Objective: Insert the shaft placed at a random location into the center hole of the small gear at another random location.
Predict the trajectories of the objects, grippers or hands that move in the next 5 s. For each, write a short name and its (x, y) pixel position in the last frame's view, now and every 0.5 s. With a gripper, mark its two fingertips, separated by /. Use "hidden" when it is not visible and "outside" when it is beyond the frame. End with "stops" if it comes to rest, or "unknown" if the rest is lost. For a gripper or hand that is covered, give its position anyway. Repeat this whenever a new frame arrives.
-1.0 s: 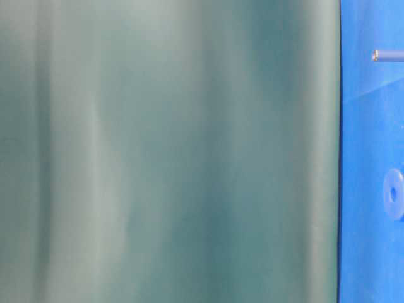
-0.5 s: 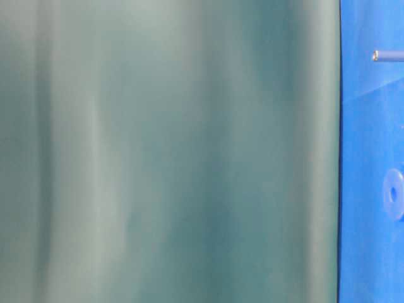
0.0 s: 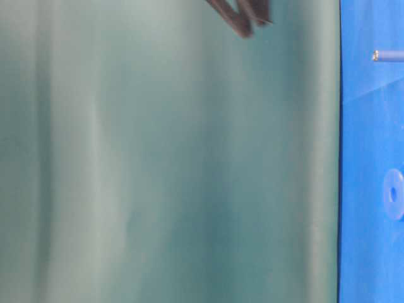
light blue cylindrical shaft: (398, 56) (398, 56) (398, 57) (398, 58) (388, 62) (363, 69) (338, 76) (336, 152) (349, 179) (365, 195) (368, 201)
black robot gripper: (265, 23)/(247, 35) (355, 54)/(329, 57) (367, 59)/(348, 61) (378, 64)/(366, 65) (375, 70)/(367, 70) (349, 76)/(342, 76) (323, 83)/(318, 82) (321, 159)/(316, 158) (334, 188)/(328, 187) (350, 206)/(343, 205) (353, 214)/(345, 212)

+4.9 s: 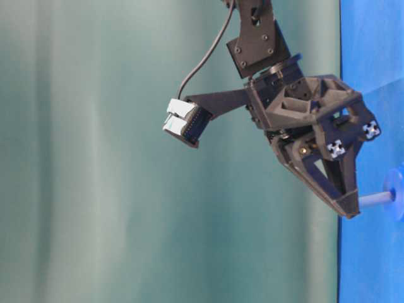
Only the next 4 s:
light blue cylindrical shaft: (368, 201) (367, 201) (324, 201) (358, 199) (380, 197) (382, 197) hidden hidden hidden
black robot gripper: (353, 214)/(345, 212) (352, 214)/(344, 212) (309, 212)/(303, 210) (343, 210)/(336, 208) (366, 209)/(357, 207) (376, 208)/(367, 206) (392, 205)/(378, 202) (394, 204)/(372, 196) (396, 203)/(367, 191)

